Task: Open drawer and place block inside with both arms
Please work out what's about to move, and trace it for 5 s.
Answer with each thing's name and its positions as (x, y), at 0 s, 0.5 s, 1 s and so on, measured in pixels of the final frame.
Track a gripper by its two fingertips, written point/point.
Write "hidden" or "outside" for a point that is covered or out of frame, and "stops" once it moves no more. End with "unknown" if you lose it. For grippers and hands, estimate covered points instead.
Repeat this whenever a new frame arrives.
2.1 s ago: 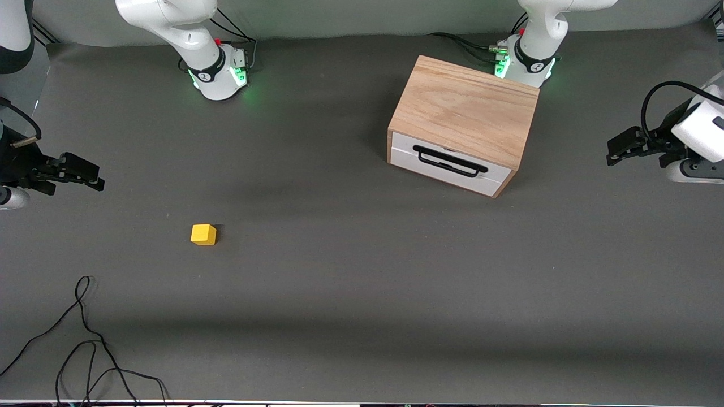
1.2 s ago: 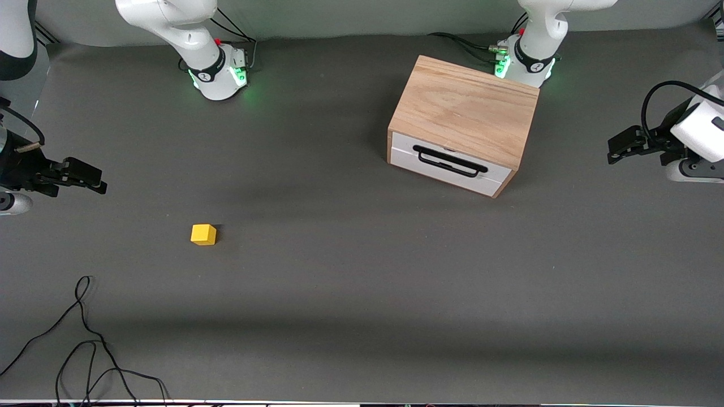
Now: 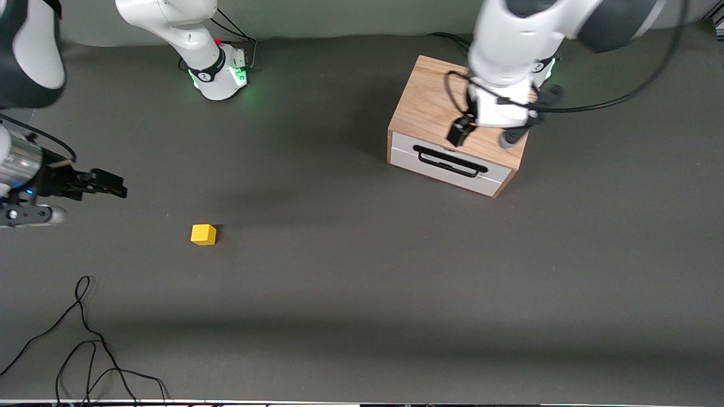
yellow block: (204, 234) (204, 234) (204, 234) (204, 234) (204, 234) (204, 235) (192, 236) (164, 226) (138, 209) (118, 196) (119, 196)
white-fronted wooden drawer: (455, 139) (455, 139) (455, 139) (455, 139) (455, 139) (455, 139) (455, 139) (452, 148) (448, 161) (444, 172) (443, 177)
robot's left gripper: (458, 142)/(487, 112) (432, 152)/(450, 117) (439, 184)/(454, 152) (440, 195)/(454, 164) (439, 195)/(451, 165) (437, 194)/(449, 164) (435, 197)/(447, 167) (430, 207)/(442, 178) (424, 222)/(436, 193) (421, 241)/(432, 211) (420, 246)/(431, 216)
robot's right gripper: (85, 197)/(125, 194) (140, 214)/(175, 210) (170, 220)/(201, 217) (181, 229)/(211, 226) (187, 230)/(215, 228) (195, 231)/(211, 230) (183, 233)/(201, 231) (156, 220)/(176, 219) (114, 195)/(135, 193) (110, 189)/(131, 188) (110, 189)/(131, 188)

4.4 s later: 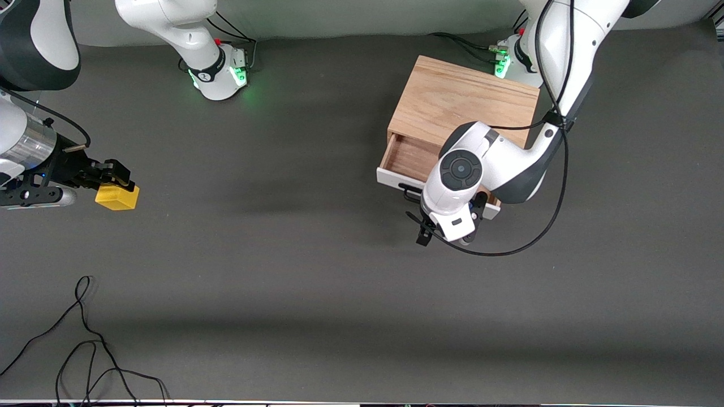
yellow block: (118, 196) (118, 196) (119, 196) (130, 197) (187, 205) (244, 212) (298, 196) (351, 175) (404, 153) (415, 161) (411, 171)
robot's left gripper: (422, 236)/(433, 206) (420, 246)/(430, 215) (418, 256)/(429, 227) (438, 269)/(451, 236) (571, 220)/(600, 193) (634, 169)/(678, 160) (620, 167)/(669, 165) (618, 166)/(668, 168) (610, 170)/(659, 172) (601, 170)/(649, 174) (603, 171)/(652, 174)
robot's right gripper: (109, 189)/(131, 188) (110, 189)/(131, 188) (110, 189)/(131, 188) (114, 189)/(136, 188) (151, 196)/(174, 195) (228, 205)/(251, 206) (319, 194)/(341, 196) (370, 170)/(391, 174) (401, 151)/(421, 153) (407, 159)/(425, 162) (402, 167)/(420, 173)

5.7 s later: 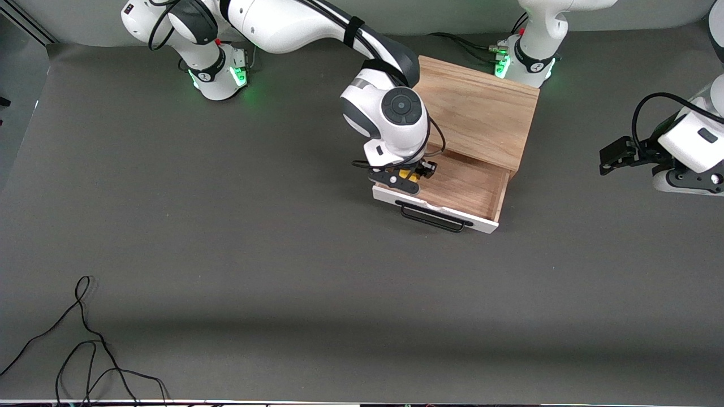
robot's right gripper: (400, 169)/(418, 176) (396, 168)/(422, 177) (381, 161)/(410, 172) (284, 137)/(322, 144) (142, 145)/(185, 146) (50, 172)/(93, 170) (63, 186)/(105, 184) (65, 186)/(106, 184) (59, 189)/(98, 186) (50, 187)/(86, 185) (52, 175)/(91, 172)

